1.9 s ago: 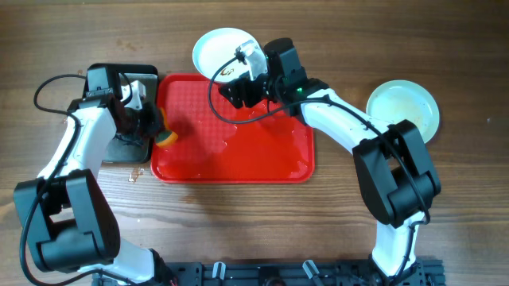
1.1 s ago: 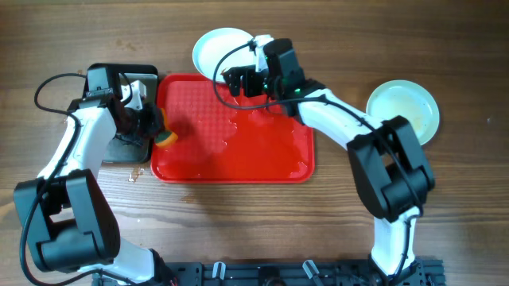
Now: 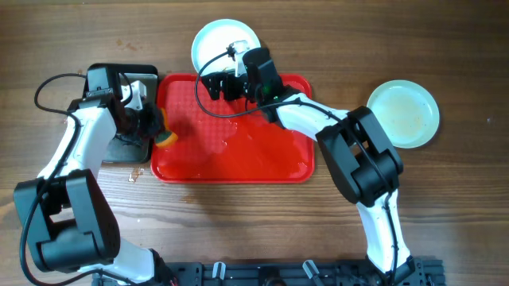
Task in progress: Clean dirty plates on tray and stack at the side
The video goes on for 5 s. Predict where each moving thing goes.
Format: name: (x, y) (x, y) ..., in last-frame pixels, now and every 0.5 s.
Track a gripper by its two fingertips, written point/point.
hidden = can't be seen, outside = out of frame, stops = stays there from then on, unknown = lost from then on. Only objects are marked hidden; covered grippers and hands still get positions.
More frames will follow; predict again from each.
white plate with sauce stain: (226, 49) (227, 73) (240, 110) (247, 124) (247, 124) (236, 123) (229, 126) (228, 131) stops
orange and green sponge: (163, 129) (163, 129) (163, 128) (163, 127) (163, 128) (163, 129) (132, 119) (121, 127) (118, 134) (166, 97) (203, 118)
robot's left gripper: (162, 126)/(163, 126) (162, 126)/(163, 126) (162, 124)/(162, 124) (162, 124)/(162, 124) (162, 125)/(162, 125) (162, 126)/(163, 126) (138, 116)/(138, 116) (109, 126)/(109, 126) (117, 132)/(118, 132) (150, 87)/(150, 87) (203, 116)/(203, 116)
robot's right gripper: (202, 79)/(230, 73) (199, 97)/(228, 93) (195, 113)/(225, 108) (211, 107)/(245, 102) (280, 116)/(309, 123) (266, 126)/(275, 129) (260, 135)/(260, 135) (261, 140)/(261, 140) (261, 142)/(261, 142) (259, 140)/(260, 140) (260, 137)/(260, 137)

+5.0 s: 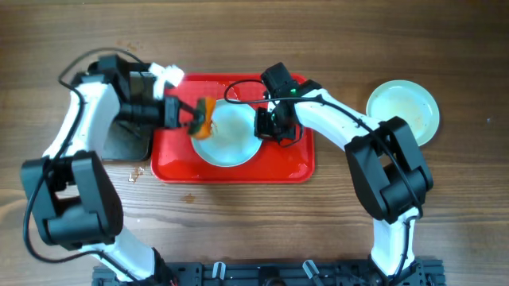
orange and green sponge: (203, 118) (231, 133) (241, 133) (241, 134) (250, 138) (225, 126) (200, 130) (192, 118) (172, 106) (172, 110) (170, 114)
robot's left gripper: (203, 116)/(203, 116) (230, 133)/(230, 133) (240, 132)/(240, 132) (196, 128)/(196, 128) (253, 138)/(253, 138) (219, 119)/(219, 119) (199, 134)/(199, 134) (193, 116)/(193, 116) (168, 103)/(168, 103) (168, 107)/(168, 107) (167, 110)/(167, 110)

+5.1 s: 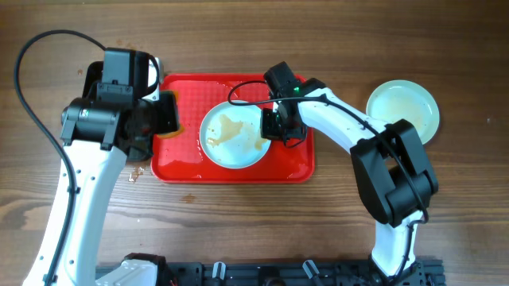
white plate with sauce stain: (235, 134) (256, 115) (277, 94) (292, 64) (276, 48) (270, 56) (279, 84) (372, 72) (387, 91) (401, 110) (407, 118)
orange and green sponge: (170, 115) (169, 117) (172, 117) (188, 114) (189, 112) (189, 112) (191, 111) (193, 112) (194, 112) (194, 112) (170, 108)
robot's left gripper: (167, 111)/(167, 111) (164, 114)/(164, 114) (167, 114)/(167, 114) (188, 111)/(188, 111) (189, 109)/(189, 109) (189, 108)/(189, 108) (189, 106)/(190, 106) (192, 109)/(192, 109) (194, 109)/(194, 109) (194, 110)/(194, 110) (188, 106)/(188, 106)
robot's right gripper: (268, 137)/(269, 138) (287, 105)/(288, 105) (315, 94)/(315, 94) (338, 52)/(338, 52) (299, 42)/(299, 42) (301, 41)/(301, 41) (299, 73)/(300, 73) (408, 88)/(408, 88) (417, 144)/(418, 145) (421, 135)/(433, 160) (428, 99)/(450, 133)

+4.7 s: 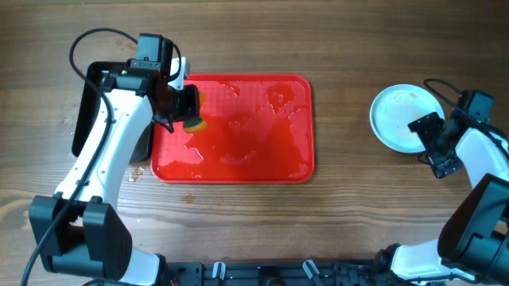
orange and green sponge: (194, 112) (155, 106) (115, 100) (111, 104) stops
robot's left gripper: (194, 109)/(194, 109) (149, 102)/(149, 102) (100, 93)/(100, 93) (90, 94)/(122, 92) (88, 71)/(124, 69) (77, 31)/(134, 48) (60, 57)/(125, 69) (61, 60)/(125, 70) (61, 61)/(126, 71) (61, 61)/(125, 71) (30, 48)/(126, 82)
robot's right gripper: (416, 131)/(434, 163) (413, 99)/(439, 131) (319, 115)/(357, 125) (299, 126)/(339, 123) (296, 119)/(337, 112) (305, 109)/(349, 104) (300, 112)/(342, 107) stops

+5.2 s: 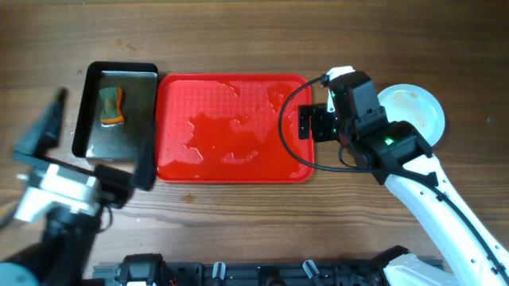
robot's left gripper: (61, 89)/(146, 118) (127, 135)/(182, 155) (144, 144)/(191, 161) (134, 153)/(173, 151) (130, 155)/(168, 150) stops
robot's right gripper: (300, 113)/(342, 108) (300, 113)/(342, 108) (300, 113)/(342, 108) (300, 113)/(342, 108) (300, 113)/(342, 108) (300, 113)/(342, 108) (304, 88)/(348, 85) (400, 44)/(455, 54) (476, 117)/outside (433, 143)/(485, 141) (415, 141)/(461, 141)

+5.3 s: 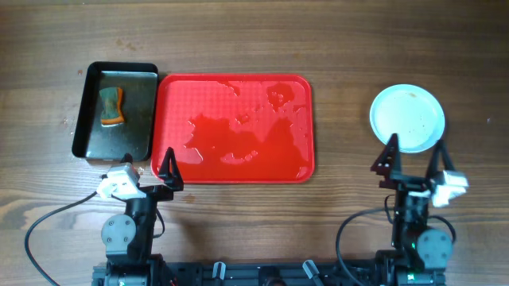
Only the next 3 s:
robot's right gripper: (396, 134)/(438, 140) (377, 141)/(417, 147) stops

